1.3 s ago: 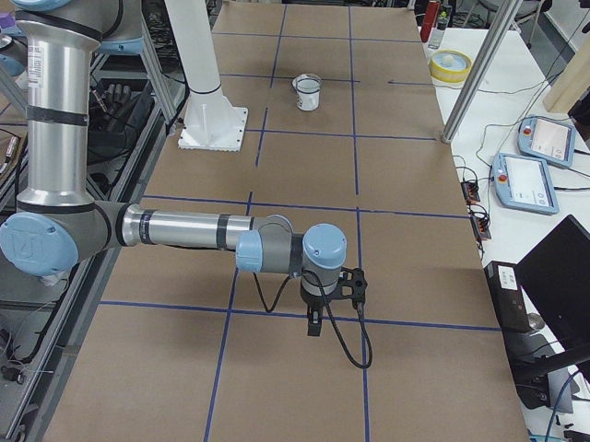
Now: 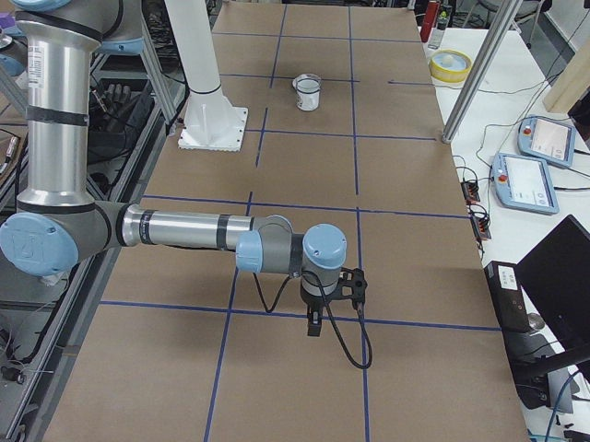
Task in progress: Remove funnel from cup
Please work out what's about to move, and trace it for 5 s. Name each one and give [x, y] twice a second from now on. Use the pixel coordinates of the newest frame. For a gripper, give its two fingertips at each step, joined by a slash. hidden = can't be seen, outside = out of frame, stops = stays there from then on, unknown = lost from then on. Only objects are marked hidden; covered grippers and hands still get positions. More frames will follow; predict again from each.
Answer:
clear glass funnel: [309, 86] [309, 86] [309, 86] [309, 86] [309, 86] [309, 86] [309, 83] [310, 76] [310, 68] [324, 66] [354, 71]
robot's left gripper: outside outside [356, 16]/[353, 19] [345, 49]/[346, 55] [326, 70]/[328, 79] [314, 84]/[315, 94] [311, 89]/[312, 97] [310, 93]/[310, 94] [308, 86]/[308, 86] [321, 60]/[321, 60] [359, 63]/[359, 63]

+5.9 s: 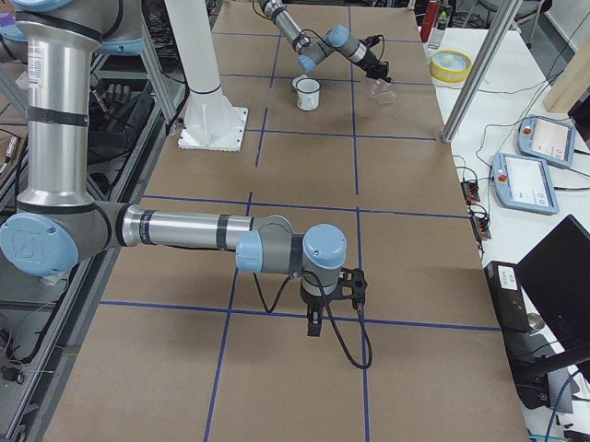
robot's left gripper: [387, 84]/[388, 83] [386, 88]/[389, 87] [381, 82]/[391, 78] [356, 63]/[363, 63] [330, 42]/[334, 49] [315, 50]/[314, 60] [309, 68]/[306, 77] [306, 75]/[303, 83] [304, 77]/[302, 85] stops

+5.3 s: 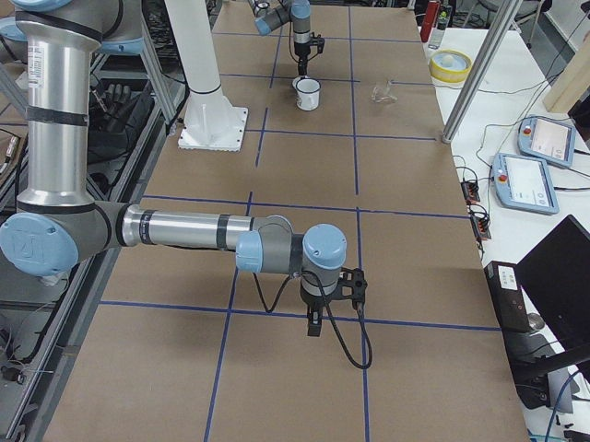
white lid with knob: [303, 83] [303, 82] [305, 79] [309, 67] [312, 66] [315, 75] [314, 79] [310, 81] stops
robot's left gripper: [303, 79]/[301, 85] [303, 80]/[302, 84] [302, 74]/[301, 78] [306, 56]/[305, 59] [314, 63]/[314, 67] [316, 72]/[316, 75] [312, 76]/[312, 80] [309, 77]/[309, 81] [307, 79]/[307, 83] stops

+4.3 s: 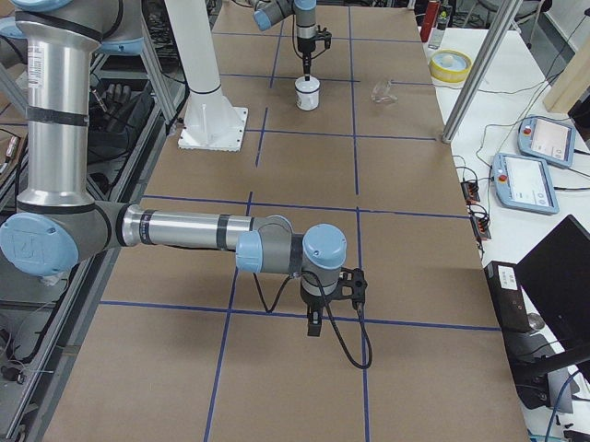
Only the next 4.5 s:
robot's left gripper: [306, 80]/[306, 84] [306, 81]/[306, 85] [306, 79]/[306, 86] [315, 65]/[314, 74] [337, 33]/[332, 42] [342, 3]/[337, 11] outside/[330, 1] stops

